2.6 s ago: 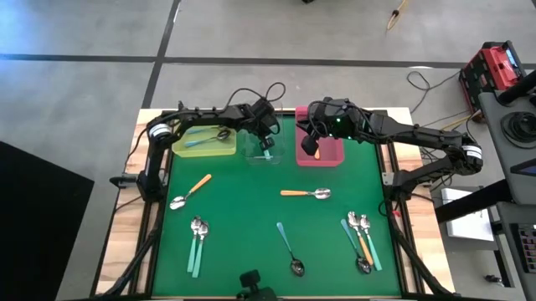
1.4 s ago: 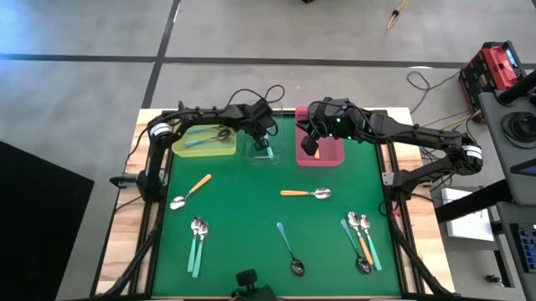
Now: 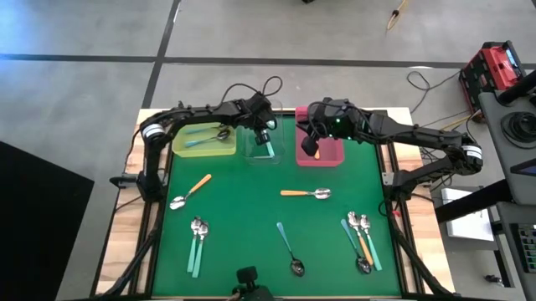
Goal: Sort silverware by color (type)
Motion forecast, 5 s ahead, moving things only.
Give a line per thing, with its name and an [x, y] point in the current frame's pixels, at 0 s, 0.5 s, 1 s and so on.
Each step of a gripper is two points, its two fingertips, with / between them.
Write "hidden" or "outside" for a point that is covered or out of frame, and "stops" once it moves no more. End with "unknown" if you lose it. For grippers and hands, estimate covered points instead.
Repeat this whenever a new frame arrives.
silver spoon with orange handle: [190, 192] [190, 192] [190, 192] [190, 192] [190, 192] [190, 192] [190, 192] [191, 192] [194, 193] [198, 194] [205, 193]
robot's left gripper: [266, 125]/[266, 125] [263, 116]/[263, 116] [246, 134]/[246, 134] [237, 137]/[237, 137] [235, 152]/[235, 152] [220, 173]/[220, 173] [203, 185]/[203, 185] [200, 182]/[201, 183] [196, 183]/[200, 187] [201, 186]/[203, 189] [212, 185]/[214, 188]
robot's right gripper: [297, 125]/[297, 123] [296, 128]/[297, 127] [290, 137]/[291, 136] [286, 151]/[286, 149] [283, 161]/[284, 159] [281, 163]/[282, 161] stops

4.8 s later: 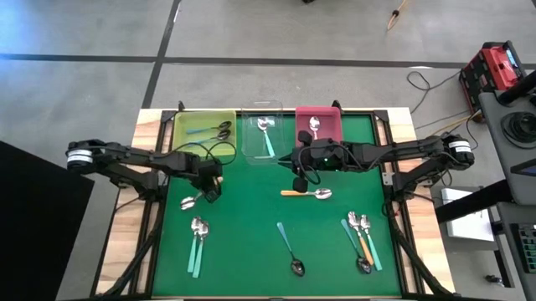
silver spoon with orange handle: [201, 194] [210, 191] [219, 189] [241, 172] [249, 159] [246, 154] [242, 150] [238, 148] [244, 148] [250, 148] [255, 147]
robot's left gripper: [210, 186]/[212, 188] [217, 186]/[218, 189] [229, 183]/[229, 185] [254, 164]/[254, 167] [259, 152]/[259, 154] [254, 144]/[255, 147] [235, 142]/[235, 145] [236, 143]/[236, 146] [242, 144]/[243, 146] [243, 144]/[244, 149] [239, 137]/[246, 151]
robot's right gripper: [278, 163]/[278, 161] [277, 162]/[277, 160] [277, 162]/[277, 160] [274, 170]/[274, 168] [261, 166]/[262, 163] [262, 161]/[265, 152] [258, 162]/[261, 152] [249, 157]/[253, 148] [248, 151]/[250, 146] [252, 146]/[253, 146] [270, 147]/[270, 146]

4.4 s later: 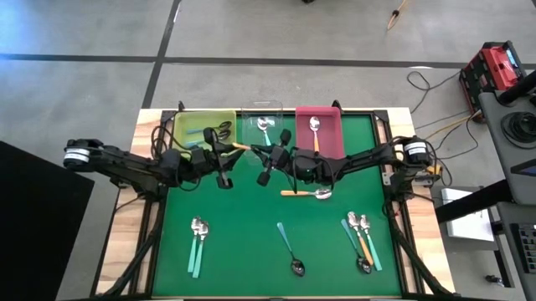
silver spoon with orange handle: [250, 149] [251, 147] [270, 148] [277, 156] [285, 163] [288, 166] [290, 167] [290, 168] [291, 168] [285, 164] [264, 154]
robot's left gripper: [243, 144]/[244, 148] [241, 137]/[247, 150] [244, 150]/[248, 166] [266, 162]/[267, 179] [280, 166]/[281, 182] [282, 164]/[283, 180] [285, 161]/[286, 177] [285, 163]/[286, 172] [285, 168]/[285, 168] [280, 165]/[280, 166] [252, 155]/[253, 155]
robot's right gripper: [250, 147]/[251, 147] [264, 146]/[264, 146] [292, 155]/[292, 155] [303, 170]/[304, 170] [306, 169]/[306, 168] [315, 170]/[315, 170] [315, 170]/[315, 170] [315, 170]/[315, 170] [313, 170]/[314, 168] [310, 164]/[313, 155] [299, 142]/[302, 131]

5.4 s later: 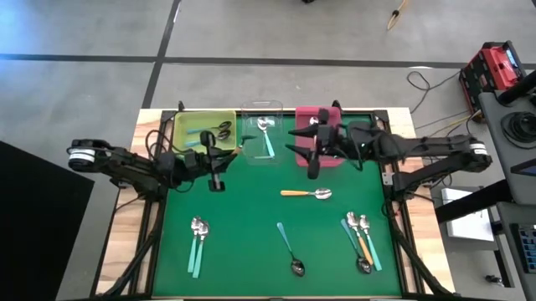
silver spoon with orange handle: [241, 145] [256, 150] [254, 153] [255, 152] [262, 153] [264, 152] [267, 140] [308, 122] [318, 126] [321, 133] [322, 136]
robot's left gripper: [236, 152]/[236, 152] [249, 154]/[250, 155] [256, 156]/[256, 156] [256, 155]/[256, 156] [262, 155]/[262, 156] [262, 154]/[262, 156] [262, 147]/[265, 160] [234, 134]/[240, 148] [228, 121]/[235, 134] [225, 115]/[233, 127] [227, 114]/[235, 126]
robot's right gripper: [286, 144]/[288, 133] [265, 150]/[267, 139] [258, 152]/[259, 141] [259, 153]/[261, 141] [258, 154]/[259, 142] [258, 149]/[258, 148] [262, 136]/[263, 135] [298, 111]/[299, 111] [315, 121]/[316, 121] [317, 130]/[318, 130] [317, 135]/[318, 135]

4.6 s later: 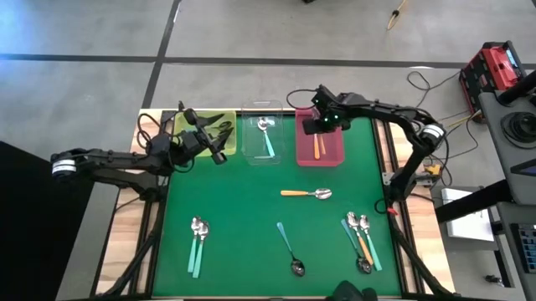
robot's left gripper: [225, 114]/[233, 126] [228, 115]/[235, 127] [228, 115]/[236, 127] [228, 114]/[236, 126] [228, 114]/[236, 126] [228, 114]/[236, 126] [228, 114]/[236, 126] [228, 114]/[236, 126] [230, 116]/[237, 128] [237, 130]/[241, 143] [239, 153]/[239, 166]
robot's right gripper: [317, 132]/[317, 132] [317, 135]/[318, 135] [317, 134]/[318, 134] [320, 136]/[321, 136] [319, 138]/[321, 138] [317, 136]/[319, 136] [317, 136]/[319, 136] [314, 134]/[320, 134] [306, 113]/[311, 112] [283, 112]/[288, 109] [262, 127]/[265, 122]

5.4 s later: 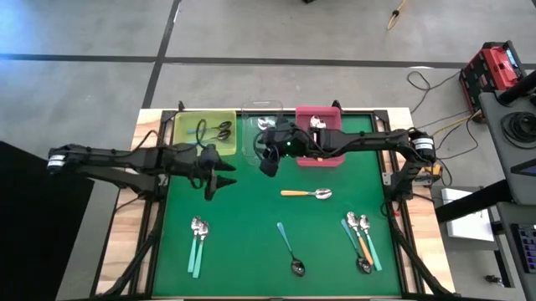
silver spoon with mint handle: [193, 242] [193, 242] [193, 242] [193, 242] [193, 242] [191, 242] [190, 238] [197, 218] [215, 180] [224, 148] [234, 150]
robot's left gripper: [236, 169]/[237, 180] [219, 191]/[223, 199] [197, 224]/[204, 230] [187, 236]/[196, 242] [187, 239]/[196, 245] [189, 239]/[195, 243] [187, 235]/[188, 235] [201, 220]/[202, 221] [221, 175]/[221, 176] [227, 138]/[228, 139] [236, 143]/[237, 144]
robot's right gripper: [256, 149]/[258, 143] [268, 169]/[269, 163] [265, 169]/[266, 162] [264, 168]/[265, 162] [264, 168]/[265, 162] [264, 168]/[265, 162] [264, 168]/[265, 162] [272, 168]/[272, 161] [274, 169]/[274, 162] [252, 162]/[254, 156] [253, 143]/[256, 137]

